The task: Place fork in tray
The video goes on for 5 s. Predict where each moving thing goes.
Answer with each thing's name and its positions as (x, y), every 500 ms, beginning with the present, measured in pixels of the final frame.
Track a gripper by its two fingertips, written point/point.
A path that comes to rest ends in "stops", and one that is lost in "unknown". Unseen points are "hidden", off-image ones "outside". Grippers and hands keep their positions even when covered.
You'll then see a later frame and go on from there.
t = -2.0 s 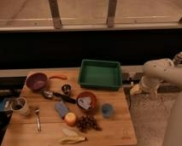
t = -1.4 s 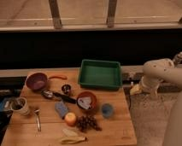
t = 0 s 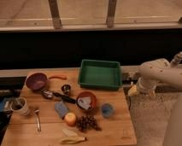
white paper cup: (20, 106) (20, 106) (20, 106) (20, 106) (20, 106) (20, 106) (20, 106) (20, 106) (20, 106) (16, 107) (16, 107)
robot's right gripper: (130, 95)/(150, 95) (111, 97)/(130, 92) (88, 106)/(107, 96) (76, 114)/(94, 100) (77, 114)/(95, 100) (64, 112)/(80, 97) (41, 116)/(56, 97) (37, 118)/(52, 98) (32, 119)/(47, 100) (21, 125)/(36, 105) (22, 125)/(37, 106)

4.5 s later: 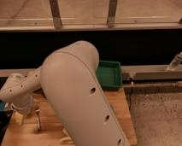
silver metal fork: (38, 120) (38, 120) (38, 120) (38, 120) (38, 120) (38, 120) (38, 119) (38, 118) (47, 104) (61, 90) (80, 78)
white paper cup: (16, 107) (16, 107) (16, 107) (15, 107) (16, 106) (18, 108) (11, 117) (15, 133) (14, 133) (13, 134) (13, 134)
robot's right gripper: (21, 125)/(36, 105) (22, 125)/(37, 106) (27, 130)/(43, 112) (26, 130)/(42, 113) (29, 130)/(44, 115) (35, 124)/(41, 118) (36, 122)/(37, 121) (35, 121)/(36, 120) (44, 107)/(45, 106) (59, 91)/(59, 90) (78, 77)/(79, 77)

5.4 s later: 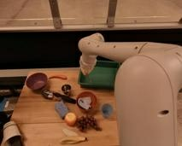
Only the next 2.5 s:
silver metal fork: (86, 74) (93, 74) (98, 69) (98, 74) (98, 77) (99, 78)
robot's right gripper: (84, 74)/(85, 73) (89, 73)/(90, 72) (96, 65)/(97, 65) (91, 72)/(99, 71) stops

